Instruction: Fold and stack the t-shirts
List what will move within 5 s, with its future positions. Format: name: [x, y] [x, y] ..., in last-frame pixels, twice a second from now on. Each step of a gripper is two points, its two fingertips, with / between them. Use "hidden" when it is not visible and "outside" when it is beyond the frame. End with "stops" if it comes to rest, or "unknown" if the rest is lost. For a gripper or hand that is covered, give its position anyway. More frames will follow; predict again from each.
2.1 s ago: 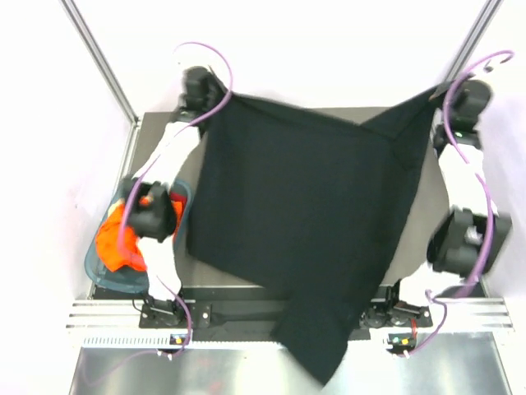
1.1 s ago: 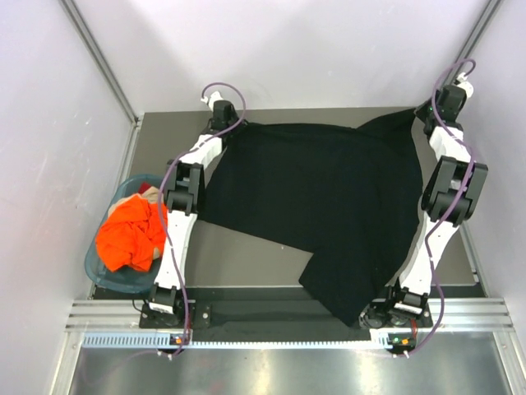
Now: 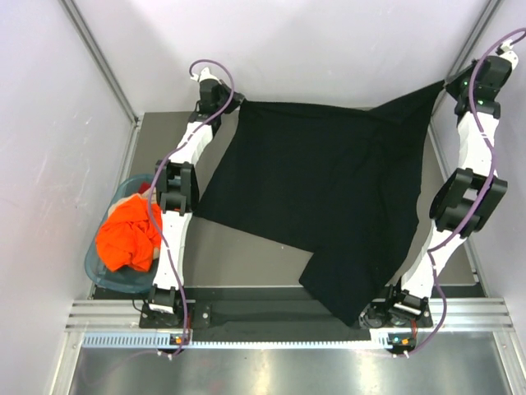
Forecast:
black t-shirt: [329, 191] [326, 199] [325, 208] [324, 214] stops
robot's left gripper: [242, 96]/[242, 96] [241, 102]/[241, 102] [236, 112]/[236, 112] [233, 135]/[233, 135] [231, 140]/[231, 140] [230, 144]/[230, 144] [228, 145]/[228, 145] [227, 145]/[227, 145] [227, 147]/[227, 147] stops
robot's right gripper: [448, 80]/[448, 80] [430, 115]/[430, 115] [437, 121]/[437, 121] [417, 166]/[417, 166] [423, 170]/[423, 170] [421, 180]/[421, 180] [421, 181]/[421, 181] [415, 184]/[415, 184] [418, 199]/[419, 199] [414, 216]/[414, 216] [411, 222]/[411, 222]

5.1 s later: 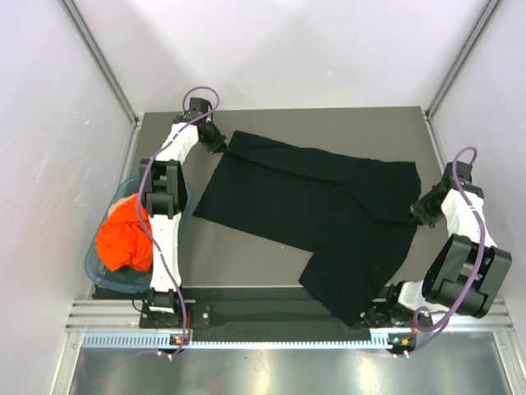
robot's left gripper: [226, 150]/[227, 150] [215, 147]/[224, 139] [237, 148]/[245, 143] [244, 139]/[251, 134] [301, 174]/[309, 171] [294, 175]/[302, 173] [279, 178]/[287, 176] [277, 178]/[285, 175] [271, 175]/[279, 172] [264, 167]/[271, 164] [256, 138]/[263, 133]
robot's right gripper: [411, 220]/[411, 221] [404, 232]/[405, 233] [399, 215]/[405, 221] [410, 158]/[417, 168] [397, 181]/[409, 194] [366, 197]/[377, 199] [363, 207]/[368, 207] [366, 197]/[366, 197] [354, 200]/[354, 200] [348, 203]/[355, 206] [400, 166]/[405, 172]

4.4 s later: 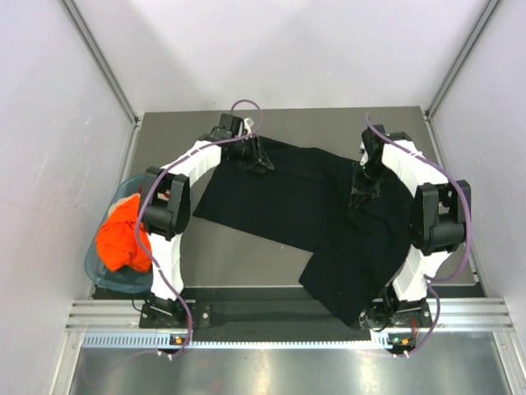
robot's left gripper: [265, 171]/[272, 167] [258, 138]/[264, 134] [253, 146]/[258, 142] [246, 154]/[250, 150] [246, 153]/[250, 150] [246, 153]/[249, 150] [244, 151]/[248, 146] [248, 130]/[252, 125] [249, 136]/[252, 131] [247, 133]/[250, 128] [240, 131]/[246, 123]
robot's right gripper: [352, 205]/[355, 206] [394, 166]/[401, 174] [409, 178]/[413, 184] [403, 190]/[406, 193] [404, 192]/[405, 192] [419, 196]/[419, 196] [418, 188]/[423, 192] [416, 176]/[424, 182] [416, 180]/[422, 185] [425, 183]/[427, 184] [420, 171]/[435, 180]

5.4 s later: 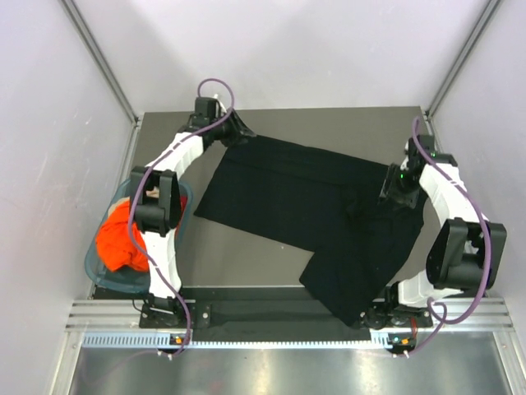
black t-shirt: [326, 217] [326, 217] [326, 217] [326, 217] [326, 217] [326, 217] [326, 217] [327, 217] [330, 214] [338, 208] [339, 207]
robot's left gripper: [248, 141]/[255, 135] [250, 150]/[258, 145] [252, 162]/[259, 157] [251, 163]/[258, 159] [251, 168]/[258, 164] [261, 168]/[269, 163] [285, 173]/[292, 170] [272, 173]/[279, 170] [256, 167]/[262, 163] [256, 170]/[262, 166] [252, 171]/[259, 167]
robot's right gripper: [381, 203]/[394, 208] [353, 222]/[372, 224] [344, 217]/[362, 217] [359, 215]/[359, 215] [355, 215]/[355, 215] [370, 200]/[382, 207] [414, 181]/[424, 189] [422, 180]/[432, 187] [429, 168]/[430, 168] [413, 151]/[429, 157] [349, 185]/[356, 186]

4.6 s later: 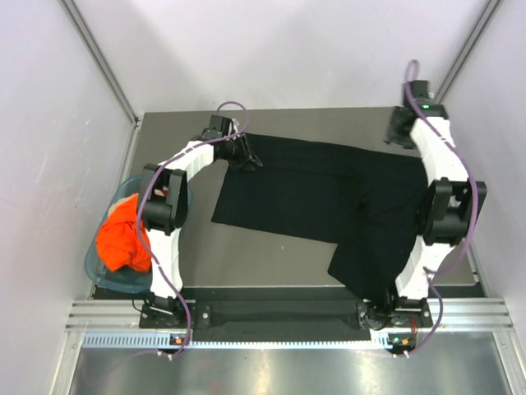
robot's left gripper: [255, 168]/[262, 164] [252, 172]/[258, 168] [250, 176]/[257, 172] stops
robot's right gripper: [390, 144]/[402, 147] [346, 196]/[354, 196] [350, 207]/[358, 207] [353, 208]/[360, 208] [359, 207]/[359, 207] [342, 194]/[342, 194] [366, 194]/[374, 199] [383, 224]/[390, 230] [383, 224]/[385, 226] stops

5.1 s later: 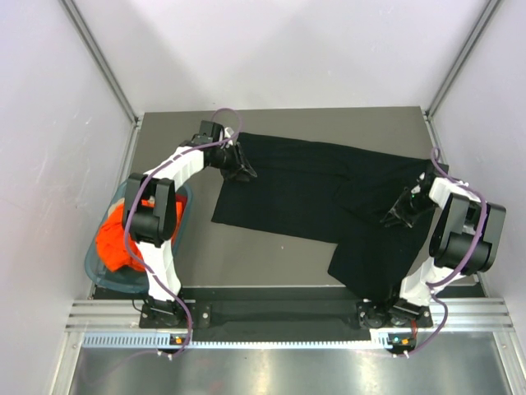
black t-shirt: [339, 207] [339, 207] [339, 207] [339, 207] [339, 207] [339, 207] [339, 206] [339, 205] [337, 198] [333, 193] [333, 193]
robot's left gripper: [249, 179]/[256, 175] [249, 179]/[256, 175] [249, 179]/[256, 174] [243, 166]/[252, 161] [234, 150]/[248, 145] [234, 154]/[245, 150] [241, 155]/[241, 155] [236, 154]/[236, 154] [232, 153]/[232, 153] [219, 147]/[234, 139] [229, 139]/[237, 134]
robot's right gripper: [383, 222]/[386, 224] [387, 225]/[387, 225] [388, 236]/[389, 236] [404, 216]/[407, 219] [419, 175]/[434, 188] [427, 163]/[444, 174] [424, 169]/[437, 175] [426, 163]/[427, 163] [419, 150]/[419, 150] [405, 135]/[405, 135] [402, 138]/[403, 138]

